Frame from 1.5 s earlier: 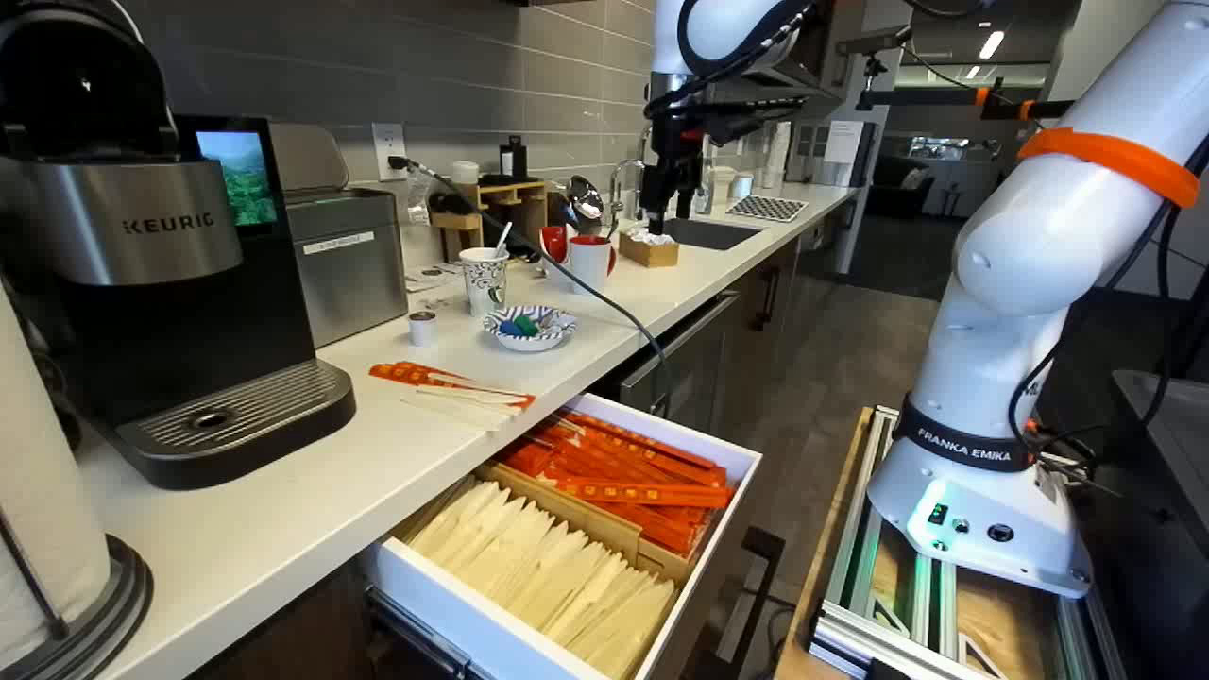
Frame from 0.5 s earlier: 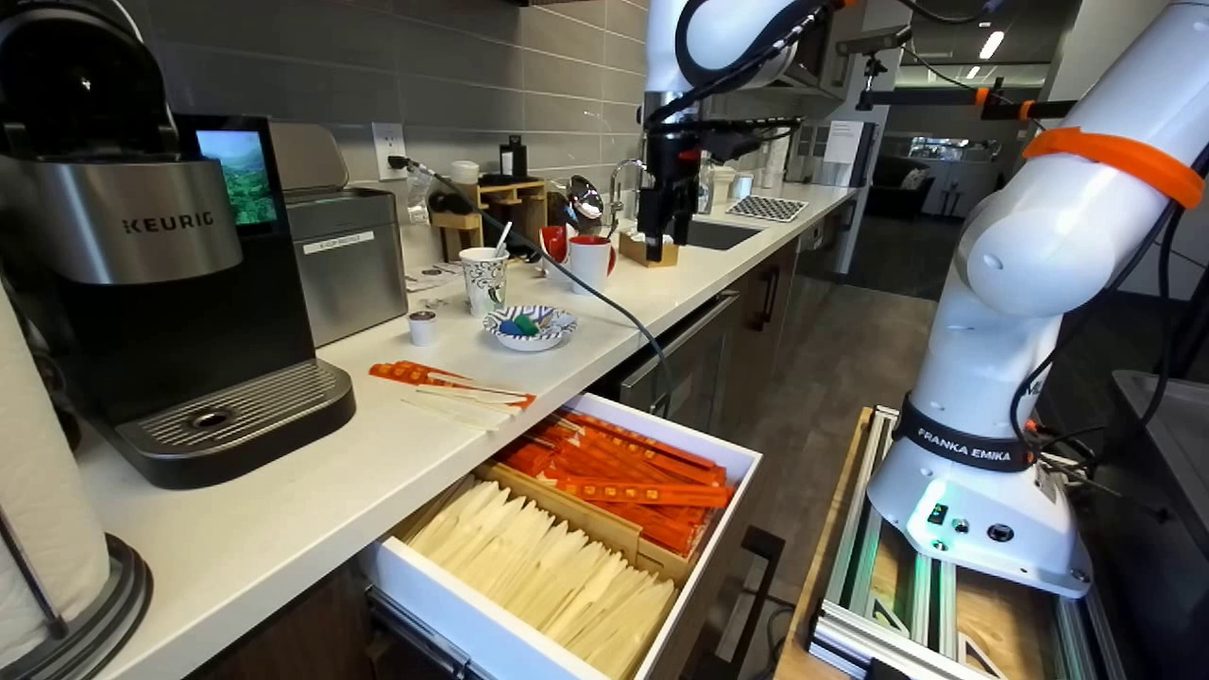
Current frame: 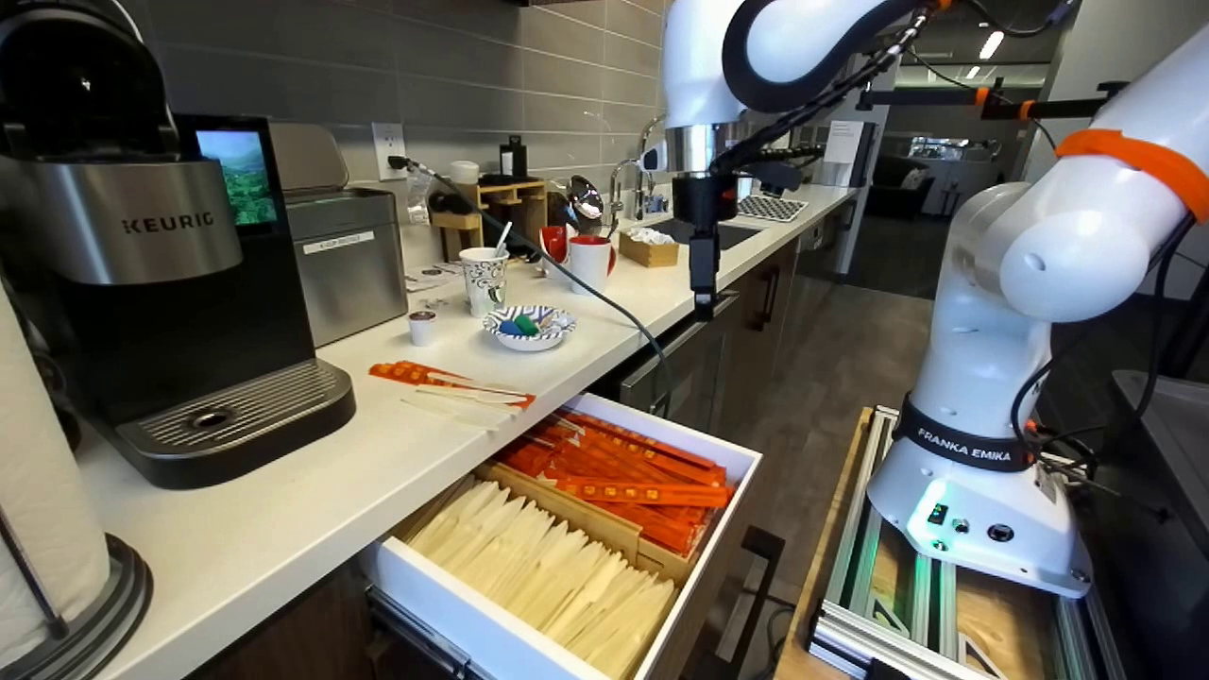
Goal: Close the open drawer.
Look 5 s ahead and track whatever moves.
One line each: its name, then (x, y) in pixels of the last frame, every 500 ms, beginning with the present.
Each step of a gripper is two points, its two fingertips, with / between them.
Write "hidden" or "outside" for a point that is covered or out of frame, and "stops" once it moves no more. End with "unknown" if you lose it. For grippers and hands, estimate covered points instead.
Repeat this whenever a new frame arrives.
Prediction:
gripper: (706, 300)/(704, 321) (714, 304)/(727, 327) (695, 311)/(724, 336) (661, 363)/(729, 401) (657, 495)/(761, 537) (658, 526)/(762, 556) (643, 543)/(743, 575) (665, 585)/(760, 613) (667, 617)/(765, 645) (629, 621)/(722, 660) (598, 602)/(680, 650)

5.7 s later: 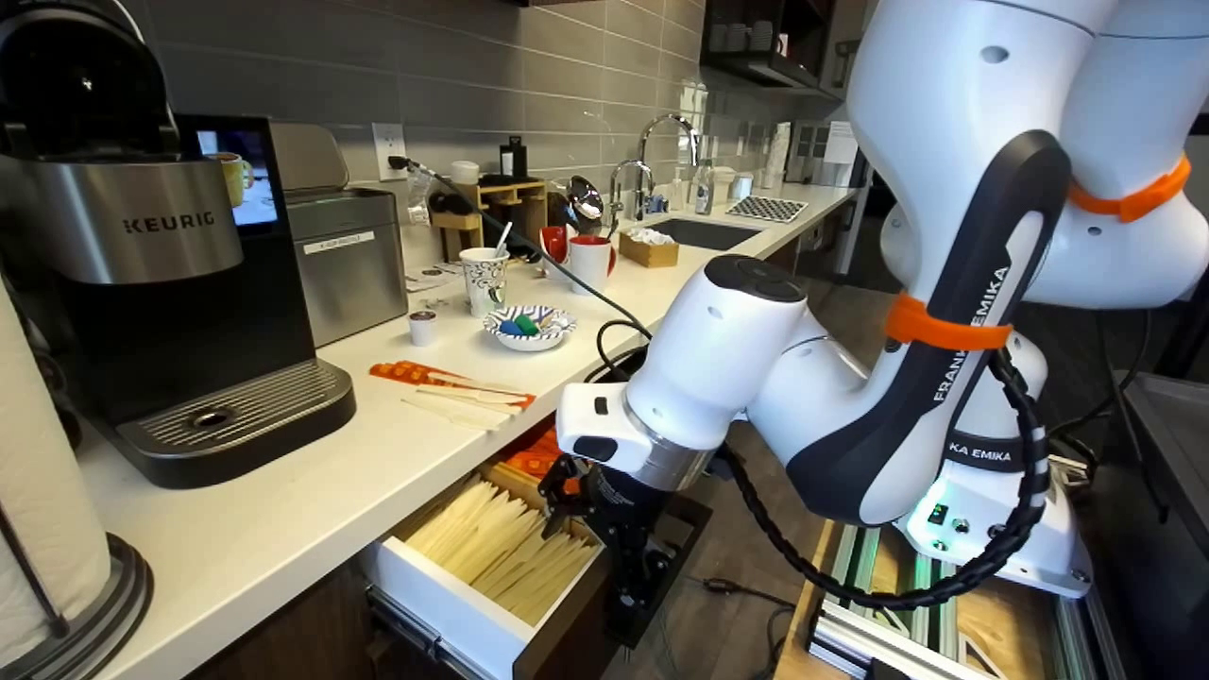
gripper: (552, 542)/(611, 608) (539, 498)/(581, 573) (526, 465)/(549, 544) (556, 426)/(566, 497) (572, 449)/(594, 509) (606, 473)/(630, 525) (606, 473)/(630, 525) (640, 472)/(643, 520) (646, 472)/(624, 513) (637, 469)/(612, 512) (633, 486)/(595, 532)

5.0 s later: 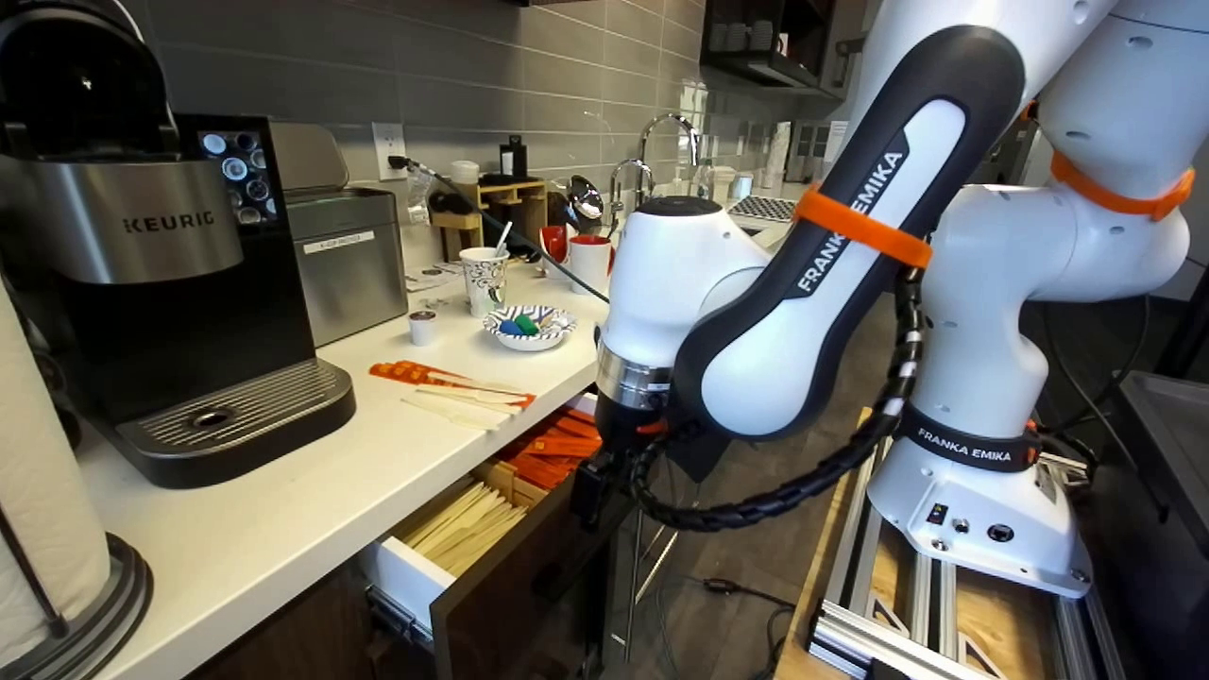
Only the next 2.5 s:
white utensil drawer with dark front: (508, 542) (500, 542) (487, 540) (472, 538) stops
gripper: (633, 486)/(595, 532) (599, 484)/(552, 524) (560, 488)/(508, 524) (525, 488)/(471, 520) (537, 493)/(487, 526) (563, 471)/(524, 506)

